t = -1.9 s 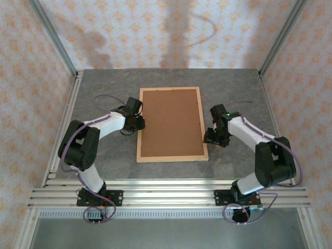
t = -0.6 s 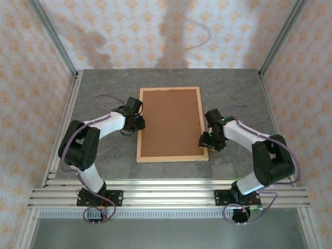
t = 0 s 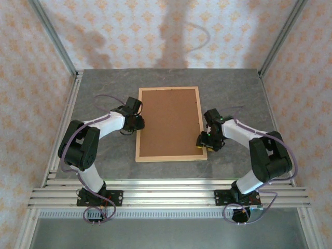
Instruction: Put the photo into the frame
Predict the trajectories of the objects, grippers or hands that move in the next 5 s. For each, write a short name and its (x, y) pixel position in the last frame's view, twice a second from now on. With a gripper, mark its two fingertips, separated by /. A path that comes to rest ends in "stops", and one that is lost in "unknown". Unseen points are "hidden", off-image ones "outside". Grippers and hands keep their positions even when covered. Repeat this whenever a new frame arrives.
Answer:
robot's left gripper: (137, 126)/(141, 125) (136, 127)/(142, 125) (133, 128)/(142, 126) (129, 127)/(141, 124) (128, 103)/(140, 100) (130, 103)/(142, 101) (128, 102)/(140, 99) (129, 101)/(140, 99) (132, 102)/(143, 100) (133, 102)/(144, 101) (136, 104)/(148, 103)
robot's right gripper: (199, 147)/(208, 149) (201, 127)/(210, 129) (197, 116)/(205, 118) (200, 117)/(202, 118) stops

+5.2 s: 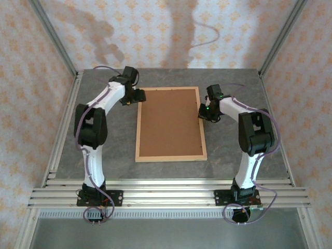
robot's left gripper: (130, 102)/(142, 100) (121, 119)/(134, 115) (125, 124)/(137, 120) (126, 126)/(138, 122) (129, 125)/(141, 121) (132, 124)/(143, 121) (133, 124)/(145, 122) (134, 123)/(146, 121) (125, 134)/(138, 130) (123, 147)/(135, 143) (125, 149)/(138, 146)

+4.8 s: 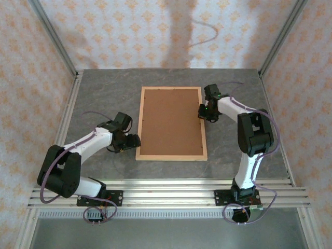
robot's left gripper: (124, 149)/(137, 145) (127, 149)/(140, 146) (129, 150)/(142, 146) (132, 150)/(145, 147) (135, 146)/(149, 144) (139, 150)/(152, 147) (148, 151)/(161, 147) (135, 102)/(148, 97) (137, 102)/(149, 98) (134, 109)/(147, 105) (132, 108)/(144, 104)
robot's right gripper: (202, 118)/(203, 118) (202, 118)/(203, 118) (202, 118)/(203, 118) (203, 117)/(203, 117) (202, 117)/(203, 117) (197, 112)/(198, 112) (190, 105)/(200, 107) (202, 128)/(213, 133) (198, 137)/(207, 145) (197, 140)/(204, 147) (210, 134)/(213, 135)

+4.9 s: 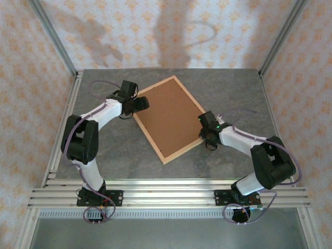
wooden picture frame with brown backing: (171, 117) (176, 115) (175, 114) (172, 115) (170, 121) (167, 124) stops
robot's left gripper: (133, 109)/(145, 105) (128, 101)/(140, 97) (129, 99)/(142, 96) (128, 105)/(140, 102) (124, 132)/(136, 126) (120, 127)/(133, 121) (121, 109)/(133, 106) (124, 110)/(130, 109) stops
robot's right gripper: (206, 135)/(208, 137) (218, 125)/(220, 126) (213, 120)/(220, 124) (209, 119)/(217, 122) (206, 114)/(214, 117) (200, 112)/(208, 115) (206, 111)/(216, 113) (209, 109)/(219, 111) (206, 110)/(215, 111) stops

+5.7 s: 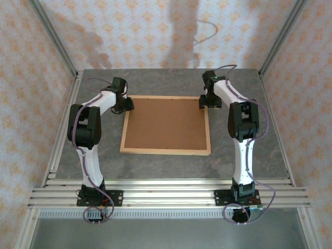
robot's left gripper: (126, 110)/(131, 108) (126, 110)/(131, 109) (126, 110)/(131, 108) (126, 110)/(131, 108) (126, 110)/(131, 108) (126, 110)/(131, 108) (126, 110)/(131, 108) (126, 110)/(131, 109) (125, 110)/(131, 108) (118, 112)/(129, 109) (110, 114)/(122, 110)
robot's right gripper: (203, 109)/(213, 108) (201, 110)/(212, 108) (201, 112)/(212, 111) (212, 118)/(223, 120) (209, 134)/(221, 136) (208, 136)/(218, 137) (205, 137)/(216, 139) (202, 138)/(213, 138) (203, 125)/(213, 127) (204, 124)/(211, 126) (207, 124)/(208, 125)

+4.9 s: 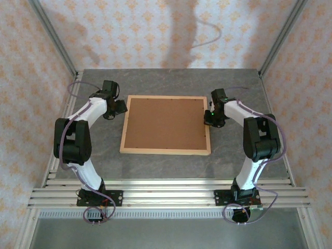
robot's left gripper: (111, 113)/(123, 109) (112, 118)/(123, 114) (112, 122)/(123, 118) (115, 121)/(126, 119) (118, 120)/(129, 118) (120, 120)/(132, 119) (125, 120)/(137, 119) (120, 123)/(133, 121) (111, 135)/(124, 132) (113, 136)/(125, 132) (116, 136)/(128, 132)

